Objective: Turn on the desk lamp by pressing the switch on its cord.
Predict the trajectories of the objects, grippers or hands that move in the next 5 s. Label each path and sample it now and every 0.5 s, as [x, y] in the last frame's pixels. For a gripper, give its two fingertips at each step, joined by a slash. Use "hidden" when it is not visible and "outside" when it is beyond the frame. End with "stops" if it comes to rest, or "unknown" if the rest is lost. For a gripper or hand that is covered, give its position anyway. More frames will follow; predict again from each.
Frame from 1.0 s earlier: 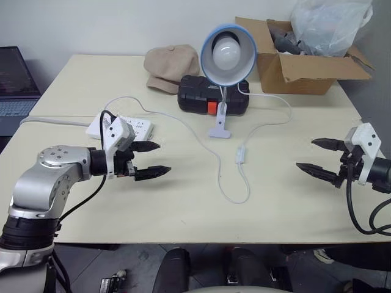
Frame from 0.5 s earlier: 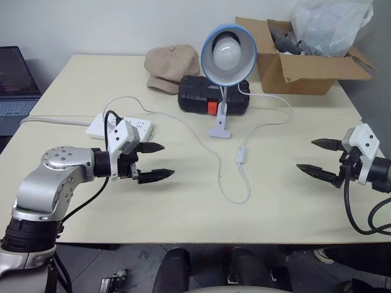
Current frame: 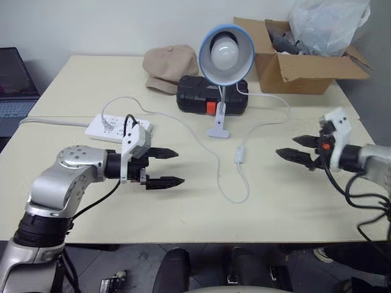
white inline cord switch: [241, 154] [241, 154] [241, 154] [241, 154] [240, 155] [239, 131] [231, 134] [227, 139] stops
left gripper: [179, 154]/[185, 180] [188, 156]/[193, 182] [192, 157]/[197, 184] [194, 155]/[199, 182] [194, 155]/[199, 181] [204, 135]/[213, 156] [224, 132]/[230, 142] [226, 134]/[232, 141] [227, 140]/[233, 144] [229, 146]/[233, 148] [225, 146]/[229, 150]
right gripper: [292, 139]/[276, 151] [247, 149]/[243, 148] [233, 148]/[228, 146] [235, 146]/[230, 143] [236, 146]/[234, 145] [236, 121]/[235, 118] [227, 120]/[225, 117] [223, 124]/[221, 121] [220, 124]/[218, 121] stops

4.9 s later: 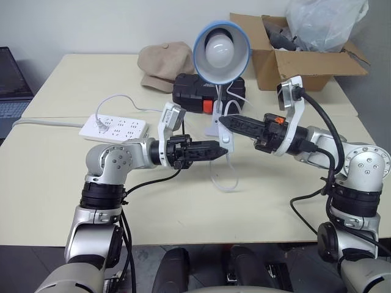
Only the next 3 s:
white inline cord switch: [225, 137] [224, 139] [224, 139] [223, 138] [223, 138] [229, 144] [234, 151]
left gripper: [224, 147]/[229, 151] [227, 143]/[233, 146] [229, 144]/[234, 147] [231, 145]/[235, 147] [229, 147]/[233, 150] [217, 150]/[222, 164] [205, 153]/[212, 178]
right gripper: [220, 121]/[218, 118] [217, 123]/[215, 121] [217, 123]/[215, 121] [217, 123]/[215, 120] [217, 123]/[215, 120] [224, 132]/[223, 129] [232, 142]/[230, 139]

